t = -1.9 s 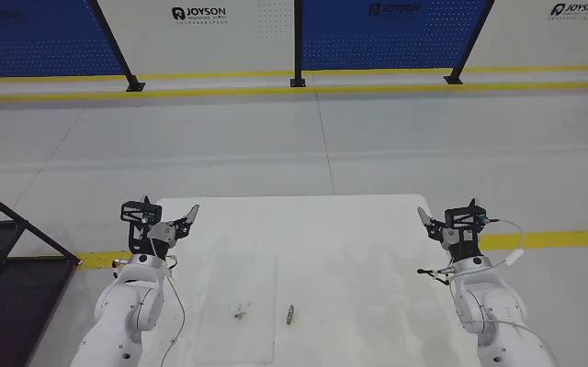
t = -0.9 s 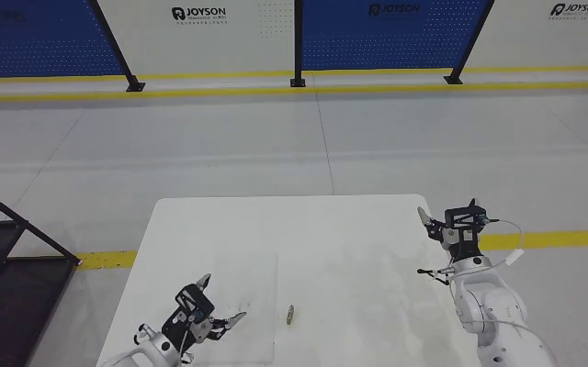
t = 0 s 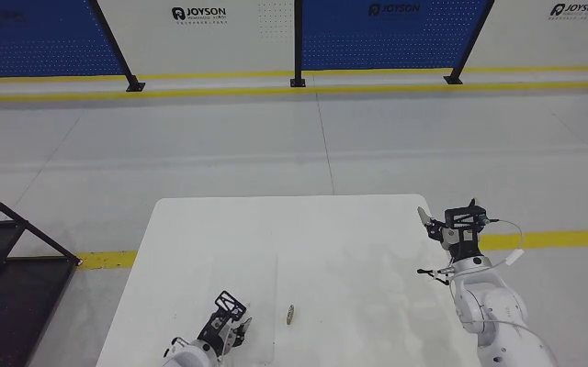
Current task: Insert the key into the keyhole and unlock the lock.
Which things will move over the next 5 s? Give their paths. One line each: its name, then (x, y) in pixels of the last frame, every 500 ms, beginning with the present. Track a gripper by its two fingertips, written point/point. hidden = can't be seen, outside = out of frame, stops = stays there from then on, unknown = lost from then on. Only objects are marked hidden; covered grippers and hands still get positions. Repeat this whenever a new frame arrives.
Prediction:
small silver key: (240, 316) (240, 316) hidden hidden hidden hidden (220, 284) stops
robot's left gripper: (229, 302)/(253, 323) (233, 303)/(247, 314) (236, 305)/(248, 315) (240, 307)/(241, 308) (240, 298)/(240, 298) (224, 281)/(224, 281) stops
robot's right gripper: (418, 212)/(477, 206) (418, 212)/(477, 206) (418, 212)/(477, 206) (418, 212)/(477, 206) (418, 212)/(477, 206) (388, 236)/(442, 219) (294, 353)/(320, 298) (277, 341)/(311, 297) (281, 324)/(301, 300) (282, 320)/(298, 302) (283, 315)/(296, 301)

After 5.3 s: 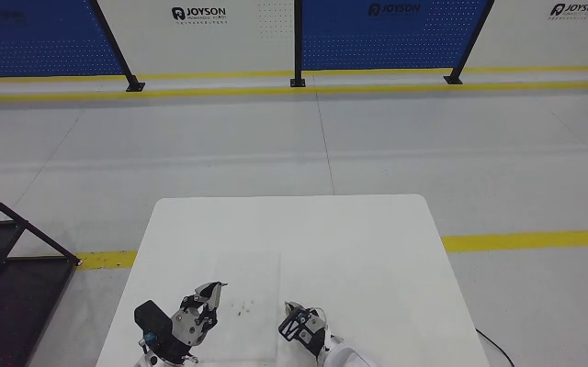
small silver key: (220, 284) (220, 284) (222, 282) (229, 278) (240, 277) (253, 277) (269, 278) (268, 275) (269, 272) (271, 270) (274, 271)
brass padlock: (288, 311) (295, 297) (302, 282) (303, 272) (304, 268) (303, 265) (300, 264) (296, 265) (294, 265) stops
robot's left gripper: (220, 282)/(220, 282) (220, 282)/(220, 282) (223, 279)/(223, 279) (228, 280)/(228, 280) (236, 280)/(236, 280) (240, 272)/(240, 272) (261, 274)/(261, 274) (260, 271)/(260, 271) (260, 269)/(260, 269) (261, 267)/(261, 267) (266, 268)/(266, 268)
robot's right gripper: (288, 307)/(289, 305) (298, 286)/(299, 285) (302, 282)/(303, 281) (301, 267)/(301, 267) (301, 264)/(301, 264) (303, 262)/(302, 261) (298, 261)/(298, 260) (294, 261)/(294, 261) (293, 262)/(292, 261) stops

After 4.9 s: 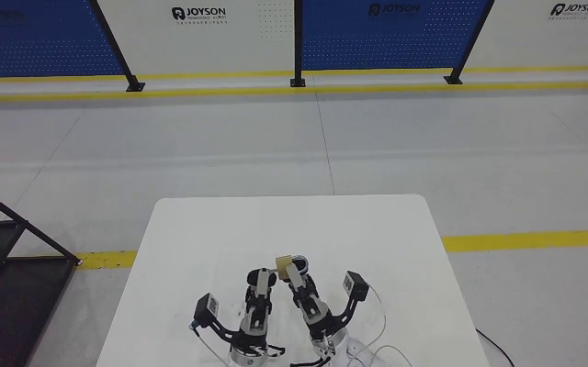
small silver key: (273, 271) (279, 272) (283, 277) (284, 282) (281, 283) (280, 285) (280, 287) stops
brass padlock: (290, 267) (293, 269) (299, 272) (297, 276) (294, 278) (293, 279) stops
robot's left gripper: (264, 268)/(264, 268) (265, 263)/(270, 278) (256, 270)/(255, 286) (269, 280)/(268, 295) (272, 278)/(273, 287) (272, 282)/(272, 283) (274, 283)/(274, 284) (274, 289)/(275, 289) (276, 293)/(277, 293) stops
robot's right gripper: (289, 263)/(289, 263) (291, 265)/(291, 264) (298, 271)/(298, 271) (297, 273)/(297, 272) (292, 274)/(292, 273) (292, 275)/(292, 274) (290, 278)/(290, 278) (294, 277)/(294, 277) (290, 280)/(290, 279) stops

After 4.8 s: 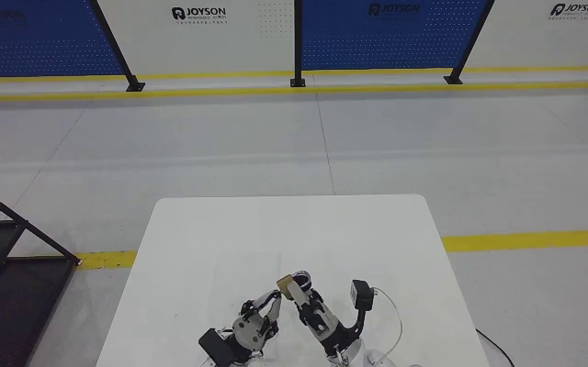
small silver key: (280, 292) (279, 289) (285, 288) (285, 292) (283, 293) (282, 292) (282, 292) (283, 292) (280, 293) (270, 299) (259, 305)
brass padlock: (292, 284) (292, 283) (297, 283) (297, 286) (295, 286) (294, 287) (294, 288) (292, 287) (290, 287) (278, 292) (265, 298)
robot's left gripper: (278, 294)/(279, 294) (272, 289)/(275, 292) (257, 280)/(269, 314) (272, 292)/(272, 302) (275, 292)/(274, 298) (274, 292)/(274, 292) (279, 292)/(279, 292) (282, 295)/(282, 296) (279, 292)/(280, 292) (265, 282)/(286, 304) (179, 282)/(199, 324)
robot's right gripper: (290, 281)/(290, 281) (290, 280)/(290, 280) (295, 281)/(295, 280) (295, 285)/(295, 284) (293, 285)/(293, 284) (289, 287)/(289, 286) (289, 288)/(289, 288) (289, 289)/(289, 288) (288, 290)/(289, 289) (293, 284)/(293, 283) (261, 300)/(262, 299)

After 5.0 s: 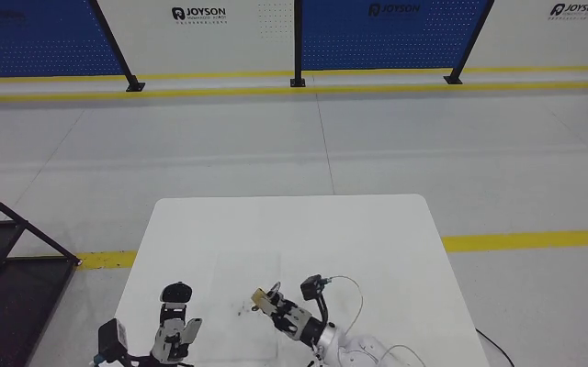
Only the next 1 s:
robot's left gripper: (179, 282)/(199, 324) (157, 281)/(176, 317) (157, 281)/(176, 317)
robot's right gripper: (261, 300)/(262, 299) (246, 311)/(248, 310) (232, 322)/(271, 296)

